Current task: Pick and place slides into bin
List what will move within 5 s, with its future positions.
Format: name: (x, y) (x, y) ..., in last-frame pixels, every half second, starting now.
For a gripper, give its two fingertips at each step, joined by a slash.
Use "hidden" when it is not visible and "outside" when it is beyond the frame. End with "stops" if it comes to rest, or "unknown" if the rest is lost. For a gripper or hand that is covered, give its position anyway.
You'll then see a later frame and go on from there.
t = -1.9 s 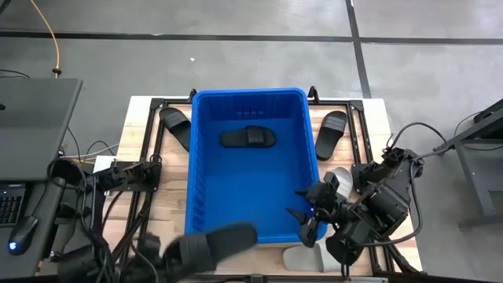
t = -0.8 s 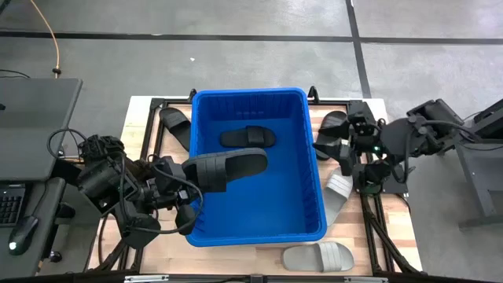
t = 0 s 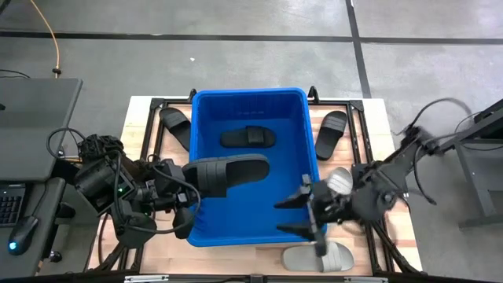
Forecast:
black slide with ribbed strap: (226, 172) (224, 156) (237, 144) (256, 137) (273, 131) (283, 132) (291, 143) (293, 151) (294, 154) (299, 169) (301, 193)
robot's left gripper: (209, 191)/(209, 191) (212, 177)/(212, 177) (235, 163)/(235, 163) (248, 151)/(248, 151) (273, 147)/(273, 147) (284, 152)/(284, 152) (287, 161)/(287, 161) (289, 170)/(289, 170) (290, 184)/(292, 185) (270, 190)/(279, 196) (259, 190)/(269, 200)
robot's right gripper: (277, 224)/(274, 205) (342, 162)/(330, 152) (337, 157)/(327, 149) (305, 172)/(302, 169) (281, 180)/(279, 175) (267, 186)/(268, 182) (270, 187)/(270, 181) (271, 184)/(272, 181) (278, 189)/(278, 189) (296, 210)/(296, 210) (324, 243)/(323, 243)

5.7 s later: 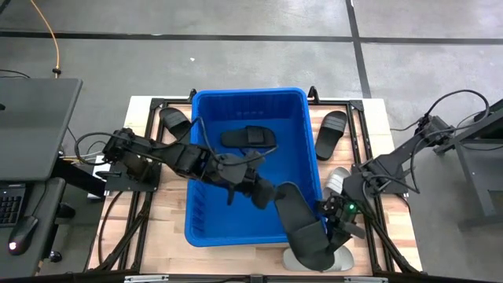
black slide with ribbed strap: (303, 226) (300, 226) (281, 218) (266, 211) (265, 203) (252, 166) (255, 153) (258, 141) (254, 134) (246, 132) (245, 131)
robot's left gripper: (276, 187)/(286, 194) (281, 197)/(282, 198) (252, 186)/(254, 187) (245, 203)/(246, 204) (231, 183)/(231, 183) (219, 152)/(219, 152) (224, 138)/(225, 138) (216, 141)/(217, 141) (185, 123)/(187, 125) (172, 122)/(175, 123) (173, 123)/(175, 124)
robot's right gripper: (329, 254)/(328, 253) (327, 253)/(326, 252) (326, 248)/(321, 243) (314, 222)/(311, 215) (305, 201)/(302, 194) (288, 173)/(289, 167) (275, 159)/(276, 158) (278, 148)/(278, 148) (279, 140)/(279, 140) (261, 128)/(261, 128) (251, 125)/(252, 125)

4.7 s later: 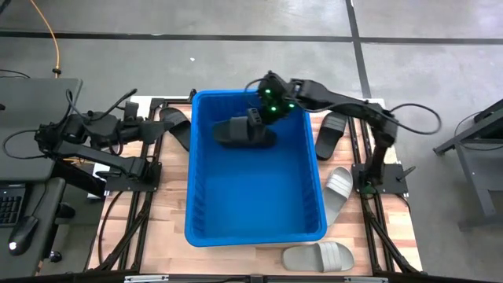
robot's left gripper: (173, 123)/(175, 124) (174, 124)/(176, 125) (176, 127)/(179, 128) (177, 128)/(179, 130) (178, 130)/(180, 132) (178, 131)/(180, 133) (178, 131)/(180, 133) (178, 132)/(180, 134) (181, 134)/(183, 136) stops
robot's right gripper: (251, 125)/(252, 125) (252, 126)/(252, 126) (252, 127)/(253, 127) (252, 132)/(257, 133) (259, 132)/(260, 132) (249, 123)/(250, 123) (252, 129)/(253, 129) (257, 132)/(265, 132) (262, 132)/(276, 133) (267, 131)/(281, 130) (262, 120)/(277, 119)

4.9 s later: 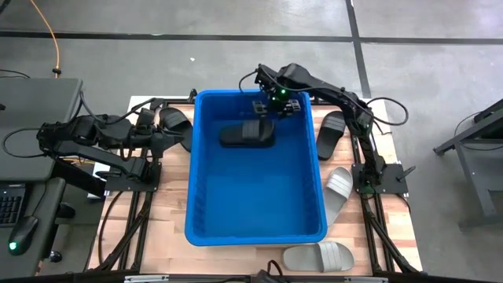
robot's left gripper: (183, 135)/(185, 138) (183, 136)/(185, 138) (184, 136)/(187, 139) (186, 137)/(189, 140) (189, 149)/(191, 153) (189, 156)/(190, 161) (189, 156)/(190, 160) (189, 154)/(190, 158) (191, 153)/(192, 158) stops
robot's right gripper: (262, 121)/(277, 121) (256, 120)/(270, 117) (252, 152)/(264, 142) (268, 182)/(271, 166) (280, 229)/(280, 211) (290, 267)/(300, 253) (327, 263)/(342, 256) (288, 244)/(295, 232) (241, 254)/(236, 229) (294, 230)/(274, 211) (332, 228)/(322, 221)

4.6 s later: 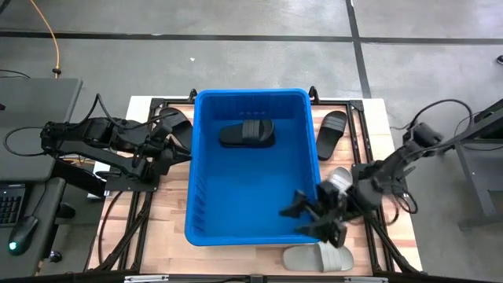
light gray slide: (318, 257) (318, 257) (318, 257) (318, 257) (318, 257) (318, 257) (317, 257) (318, 260) (329, 272) (321, 275) (286, 247)
robot's left gripper: (191, 153)/(192, 158) (192, 152)/(194, 156) (195, 152)/(197, 156) (199, 154)/(202, 159) (200, 155)/(203, 159) (200, 155)/(203, 159) (200, 155)/(203, 160) (200, 155)/(203, 160) (200, 155)/(203, 160) (200, 157)/(202, 162) (199, 161)/(202, 166)
robot's right gripper: (297, 230)/(281, 215) (339, 234)/(329, 226) (343, 239)/(342, 241) (332, 239)/(335, 236) (334, 245)/(342, 243) (330, 257)/(338, 256) (323, 258)/(331, 256) (327, 259)/(327, 259) (338, 277)/(338, 277) outside (289, 235)/(289, 235)

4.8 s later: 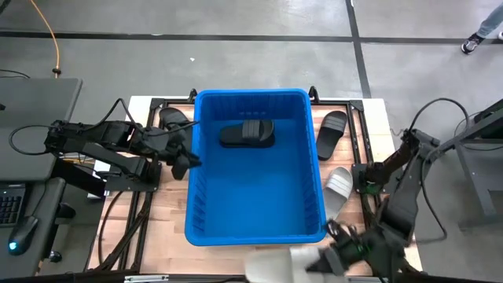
light gray slide: (294, 266) (275, 220) (255, 174) (246, 157) (244, 158) (246, 160) stops
robot's left gripper: (199, 159)/(202, 164) (196, 162)/(197, 166) (176, 141)/(173, 144) stops
robot's right gripper: (308, 271)/(308, 271) (276, 188)/(276, 188) (260, 161)/(260, 161) (243, 153)/(243, 153) (245, 155)/(245, 155) (249, 157)/(249, 157) (248, 162)/(250, 162) (253, 162)/(262, 162) (258, 160)/(266, 160) (262, 170)/(269, 167) (272, 206)/(277, 201)

